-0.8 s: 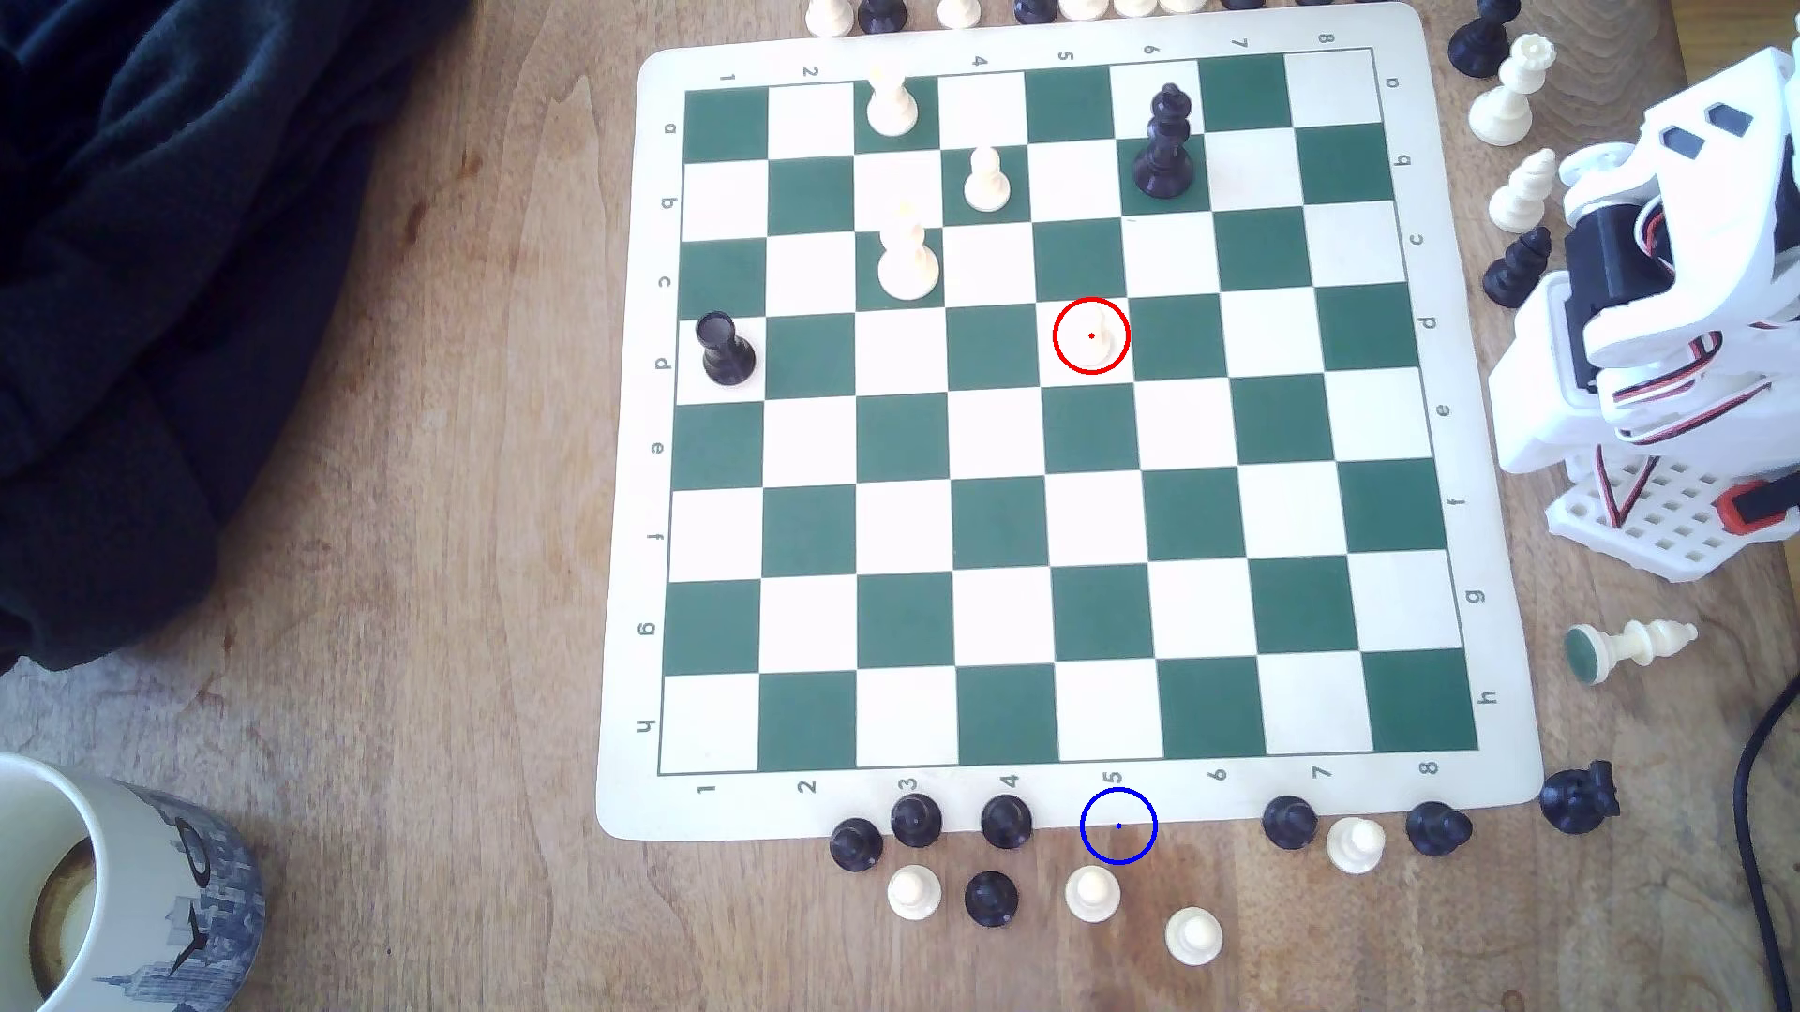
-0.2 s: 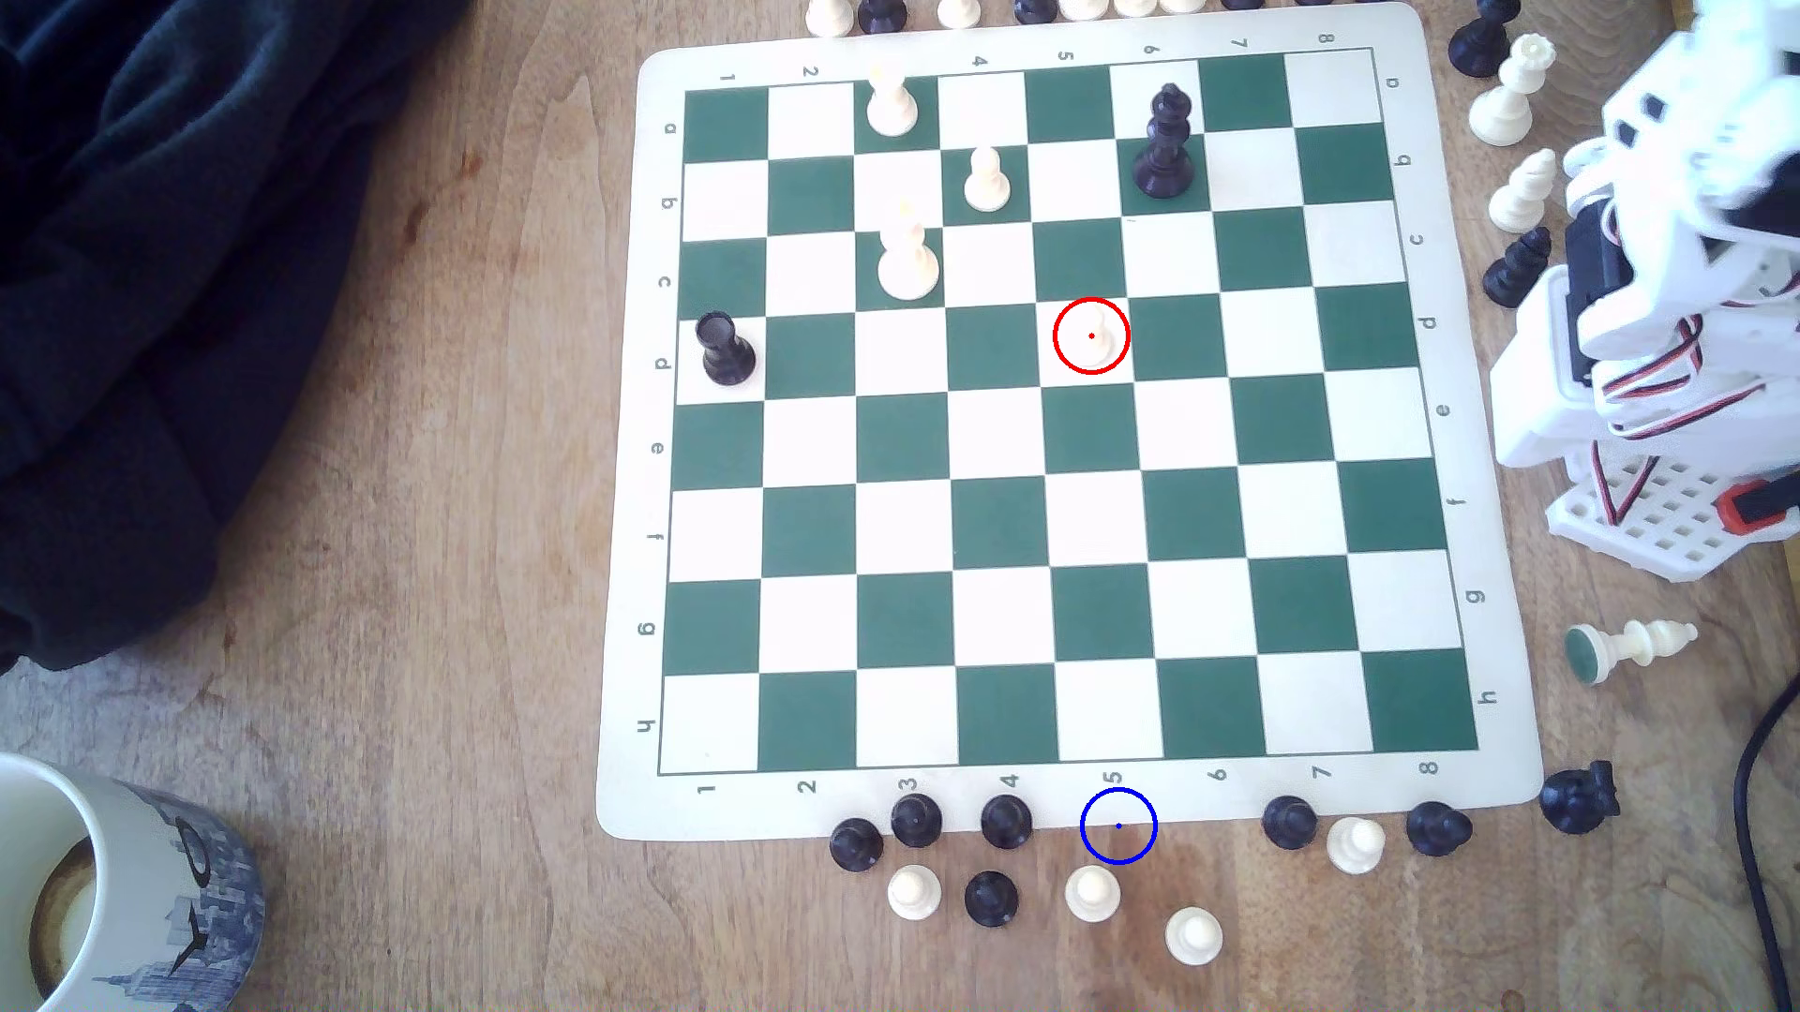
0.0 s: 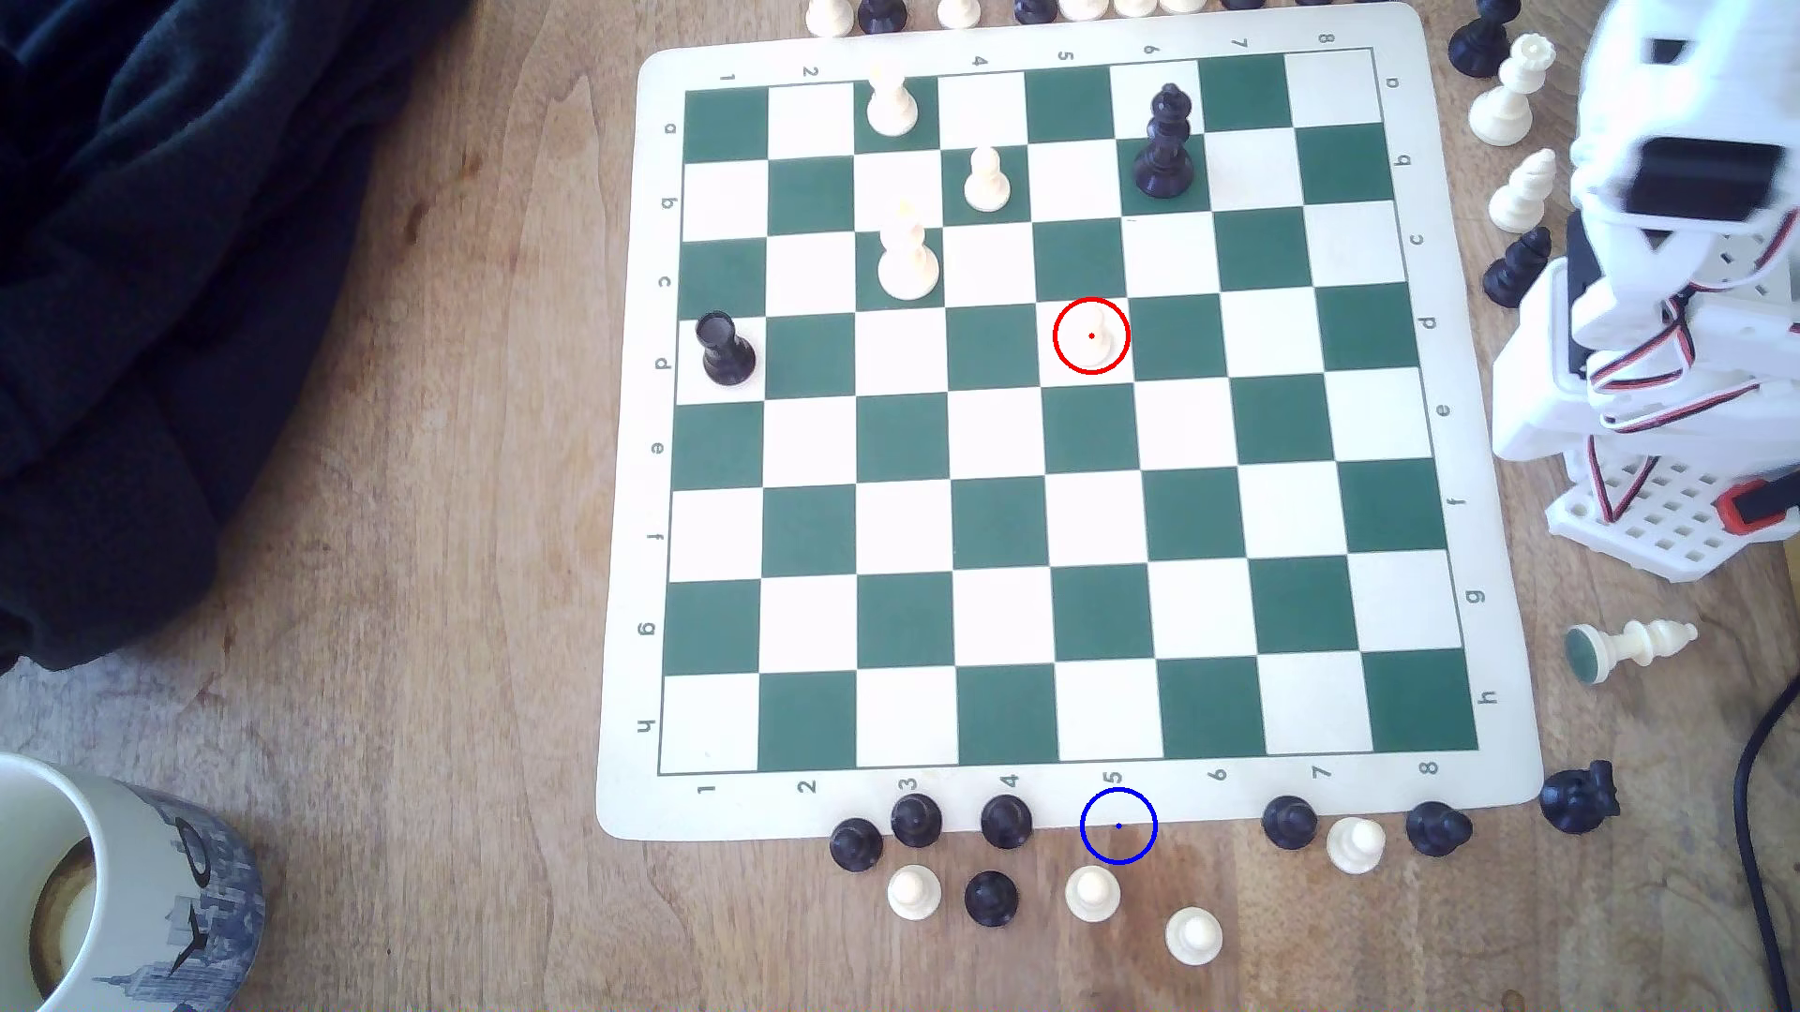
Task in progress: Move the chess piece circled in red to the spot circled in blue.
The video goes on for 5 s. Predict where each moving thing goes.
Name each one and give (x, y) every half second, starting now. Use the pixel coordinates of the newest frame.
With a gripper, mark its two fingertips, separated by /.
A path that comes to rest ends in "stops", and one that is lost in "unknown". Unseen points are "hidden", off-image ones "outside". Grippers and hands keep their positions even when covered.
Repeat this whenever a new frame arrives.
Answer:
gripper: outside (1075, 77)/(1075, 76) (1157, 248)/(1157, 247) (1122, 252)/(1133, 222) (1114, 293)/(1132, 246) (1101, 311)/(1120, 263) (1095, 342)/(1111, 293) (1087, 352)/(1101, 309) (1091, 353)/(1096, 337) (1104, 356)/(1108, 339) (1159, 521)/(1155, 502)

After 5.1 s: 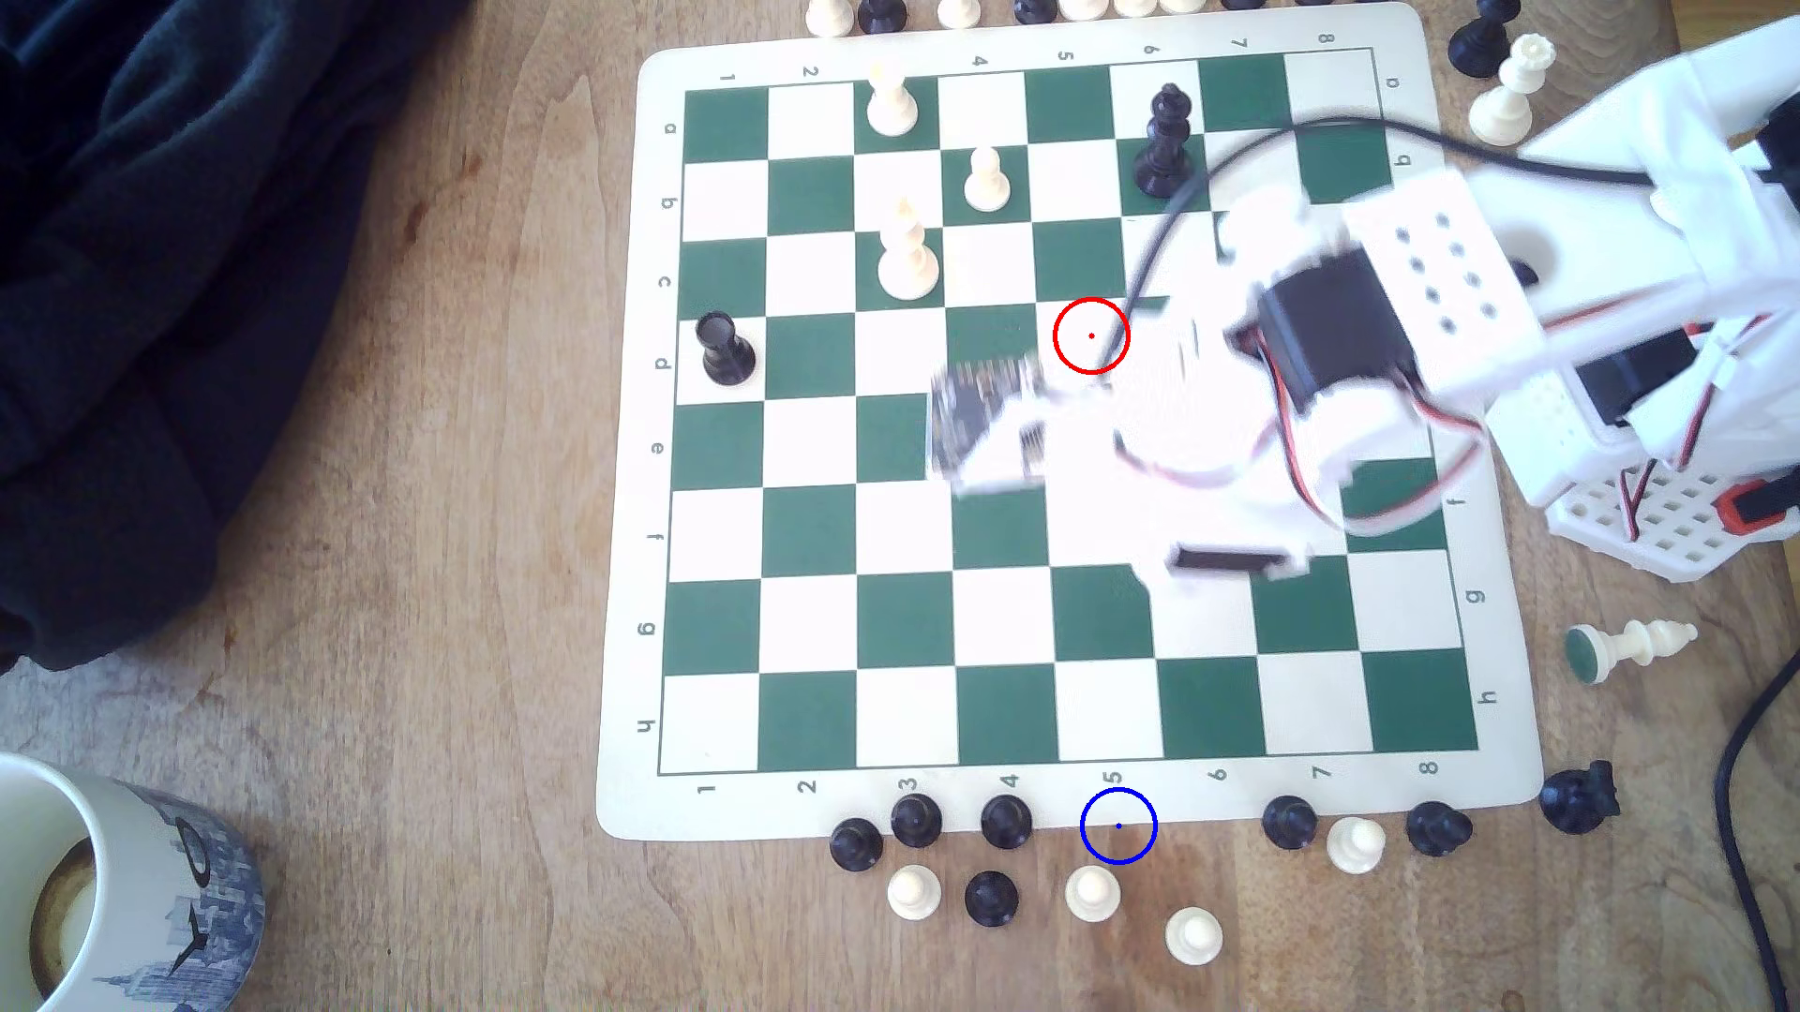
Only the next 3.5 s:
gripper: (1177, 567)/(1172, 548) (1143, 731)/(1135, 713) (1134, 796)/(1125, 777) (1132, 814)/(1123, 796) (1139, 811)/(1130, 793) (1137, 824)/(1128, 806) (1131, 814)/(1108, 769) (1209, 736)/(1177, 676)

